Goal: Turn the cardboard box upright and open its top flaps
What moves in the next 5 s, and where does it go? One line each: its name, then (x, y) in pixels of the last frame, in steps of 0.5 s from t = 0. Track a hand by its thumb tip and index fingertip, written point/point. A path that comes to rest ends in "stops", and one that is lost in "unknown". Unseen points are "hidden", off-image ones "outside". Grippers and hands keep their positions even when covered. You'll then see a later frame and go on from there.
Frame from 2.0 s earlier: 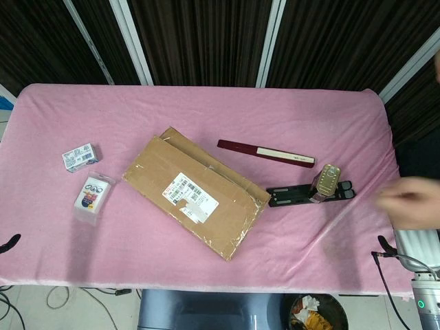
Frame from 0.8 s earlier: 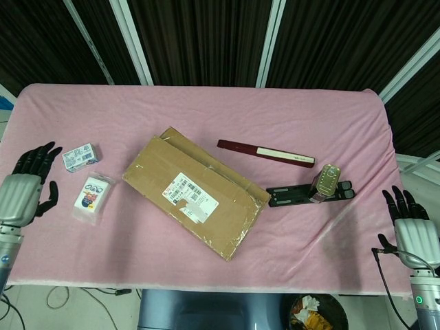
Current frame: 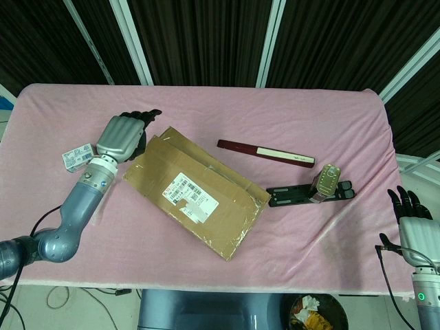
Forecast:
brown cardboard box: (196, 194) (196, 194) (195, 195) (196, 201) (197, 201) (196, 205) (192, 211) (196, 206) stops
left robot hand: (144, 133)/(161, 112) (165, 135)/(177, 124) (161, 138)/(171, 127) (153, 140)/(173, 130) (128, 148)/(151, 139) (108, 179)/(133, 168) (80, 201)/(101, 181) (43, 215)/(42, 165) (10, 219)/(0, 172) stops
right robot hand: (382, 234)/(389, 190) (382, 234)/(390, 190) (381, 234)/(390, 190) (379, 234)/(388, 190) (382, 232)/(392, 188) (383, 232)/(393, 188) (383, 231)/(392, 187) (369, 229)/(378, 184) (317, 226)/(321, 177) (264, 240)/(259, 190) (246, 249)/(241, 199)

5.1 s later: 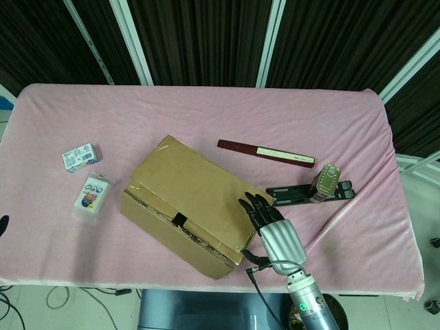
brown cardboard box: (196, 206) (196, 206) (196, 205) (199, 200) (197, 204) (197, 204) (197, 204) (197, 204) (201, 206) (184, 208) (182, 208)
left robot hand: (7, 217)/(0, 171) (7, 217)/(0, 171) (8, 218)/(0, 172) (10, 219)/(0, 172) (12, 219)/(0, 173) (59, 194)/(77, 164) (149, 188)/(168, 173) (196, 196)/(206, 187) (201, 204)/(211, 197) (189, 203)/(207, 193) (180, 191)/(201, 177)
right robot hand: (244, 251)/(240, 200) (239, 250)/(235, 197) (238, 241)/(236, 184) (283, 177)/(297, 122) (338, 166)/(361, 114) (364, 185)/(391, 136) (376, 181)/(410, 133) (379, 179)/(417, 130) (377, 179)/(414, 130) stops

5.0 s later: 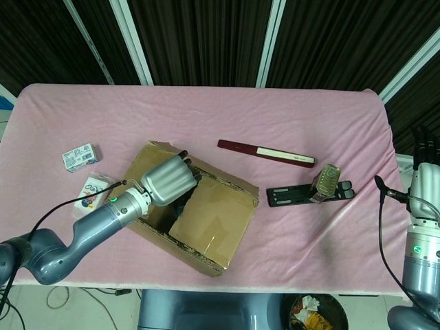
left robot hand: (180, 191)/(201, 177) (156, 174)/(178, 157) (126, 162)/(146, 145) (88, 160)/(107, 142) (41, 164)/(60, 143) (23, 192)/(14, 143) (2, 223)/(0, 177) (6, 224)/(0, 178) stops
right robot hand: (377, 177)/(414, 128) (375, 177)/(412, 128) (372, 178)/(408, 130) (370, 179)/(404, 131) (366, 183)/(395, 134) (350, 181)/(360, 137) (299, 173)/(285, 138) (219, 182)/(202, 169) (184, 196)/(171, 184) (187, 201)/(177, 189) (186, 200)/(176, 186)

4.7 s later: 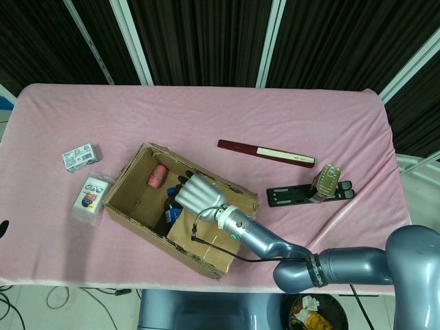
right robot hand: (186, 201)/(175, 190) (186, 199)/(177, 184) (195, 197)/(185, 180) (200, 198)/(191, 182) (204, 199)/(196, 183) (208, 199)/(201, 182) (210, 199)/(203, 182) (212, 198)/(205, 180) (224, 200)/(216, 182) (239, 202)/(230, 183) (259, 203)/(253, 184)

